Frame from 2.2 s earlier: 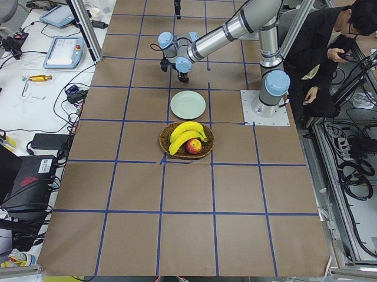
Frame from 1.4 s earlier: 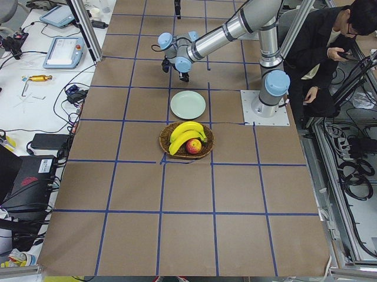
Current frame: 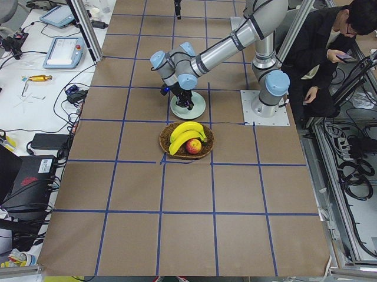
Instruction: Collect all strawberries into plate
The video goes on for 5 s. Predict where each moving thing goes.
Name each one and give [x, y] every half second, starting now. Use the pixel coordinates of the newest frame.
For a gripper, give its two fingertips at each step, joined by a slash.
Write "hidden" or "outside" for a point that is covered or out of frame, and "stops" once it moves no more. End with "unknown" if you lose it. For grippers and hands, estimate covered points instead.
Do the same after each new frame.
red strawberry: [190, 107] [189, 110] [188, 112] [186, 113] stops
red strawberry: hidden hidden hidden hidden [185, 72] [185, 72] [185, 72] [185, 72] [182, 70] [184, 81] [187, 93]
robot's left gripper: [192, 109]/[193, 105] [188, 112]/[191, 107] [178, 103]/[184, 93] [178, 88]/[181, 77] [182, 76]/[183, 64] [184, 75]/[185, 64] [186, 77]/[187, 67] [187, 75]/[187, 70] [184, 73]/[184, 69] [183, 79]/[184, 75] [188, 97]/[189, 93]

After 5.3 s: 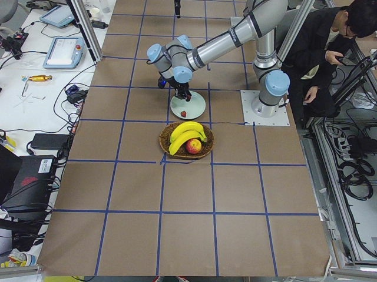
red strawberry: [188, 99] [189, 104] [190, 108] [191, 113] stops
red strawberry: hidden hidden hidden [186, 63] [186, 63] [186, 63] [184, 64] [181, 65] [179, 72] [179, 85] [180, 97]
robot's left gripper: [189, 103]/[191, 98] [184, 103]/[187, 93] [180, 90]/[183, 79] [181, 75]/[181, 63] [181, 68]/[181, 56] [183, 68]/[184, 57] [186, 66]/[186, 62] [182, 66]/[182, 62] [180, 76]/[181, 73] [183, 92]/[185, 88] [183, 97]/[187, 89]

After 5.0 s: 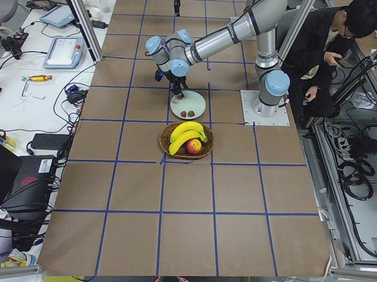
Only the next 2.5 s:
red strawberry: [180, 97] [181, 100] [183, 104] stops
robot's left gripper: [184, 97]/[187, 89] [176, 90]/[181, 80] [171, 71]/[173, 61] [174, 58]/[175, 47] [176, 56]/[176, 44] [177, 55]/[177, 44]
robot's right gripper: [179, 17]/[179, 7] [179, 16]/[179, 6] [181, 9]/outside outside [181, 0]/outside [180, 2]/outside

